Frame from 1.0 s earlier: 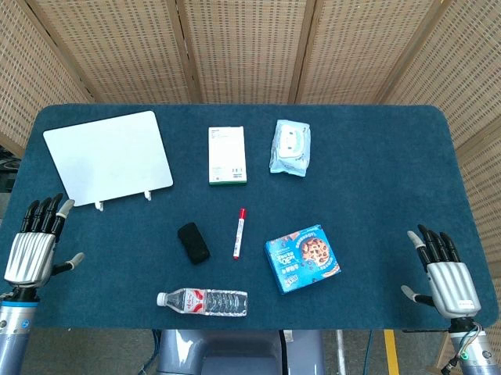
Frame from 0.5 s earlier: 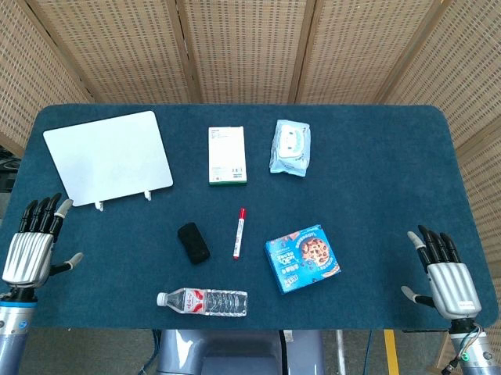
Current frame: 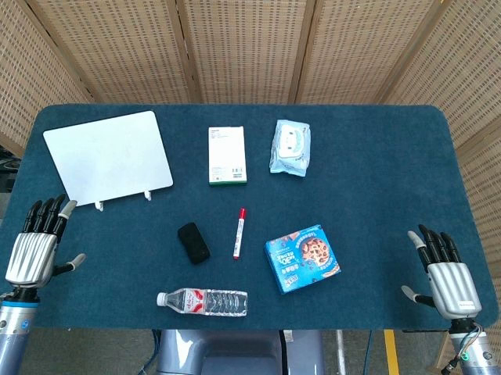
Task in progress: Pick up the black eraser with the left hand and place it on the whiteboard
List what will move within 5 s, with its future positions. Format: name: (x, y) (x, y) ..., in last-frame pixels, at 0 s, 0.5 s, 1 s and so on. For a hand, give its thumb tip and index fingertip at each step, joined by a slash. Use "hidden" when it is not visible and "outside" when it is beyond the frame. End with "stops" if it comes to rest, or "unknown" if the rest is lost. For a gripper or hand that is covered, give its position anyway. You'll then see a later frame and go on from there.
black eraser: (193, 243) (193, 243) (193, 243) (193, 243) (193, 243) (193, 243) (193, 243) (193, 243) (193, 243) (190, 241) (183, 227)
left robot hand: (84, 255)/(75, 202) (99, 256)/(95, 202) (131, 248)/(147, 199) (154, 244)/(182, 203) (171, 246)/(204, 213) (182, 251)/(210, 222) (182, 252)/(209, 226) (181, 254)/(207, 229) (181, 254)/(205, 231) (178, 251)/(201, 228) (170, 238)/(193, 213)
right robot hand: (403, 288)/(409, 232) (405, 286)/(413, 230) (406, 285)/(416, 230) (406, 284)/(416, 229) (407, 284)/(417, 228) stops

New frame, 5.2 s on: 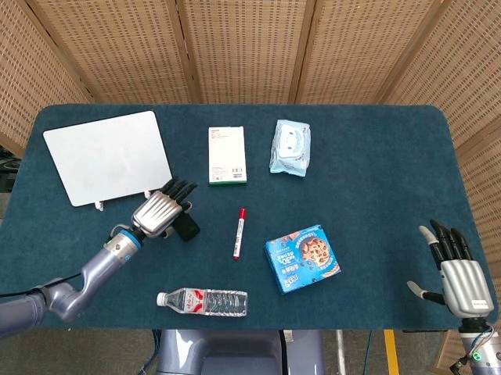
black eraser: (181, 221) (141, 180) (116, 162) (112, 166) (114, 166) (113, 166) (110, 166) (104, 169) stops
left robot hand: (168, 233)/(189, 207) (128, 194)/(148, 167) (103, 175)/(127, 153) (100, 177)/(127, 159) (102, 177)/(128, 159) (101, 177)/(128, 158) (99, 177)/(125, 158) (94, 180)/(120, 160) (92, 181)/(118, 160) (92, 181)/(122, 155) (106, 179)/(139, 141)
right robot hand: (409, 283)/(420, 227) (408, 283)/(420, 227) (407, 281)/(419, 226) (409, 278)/(421, 223) (410, 277)/(423, 222) (409, 275)/(422, 220) stops

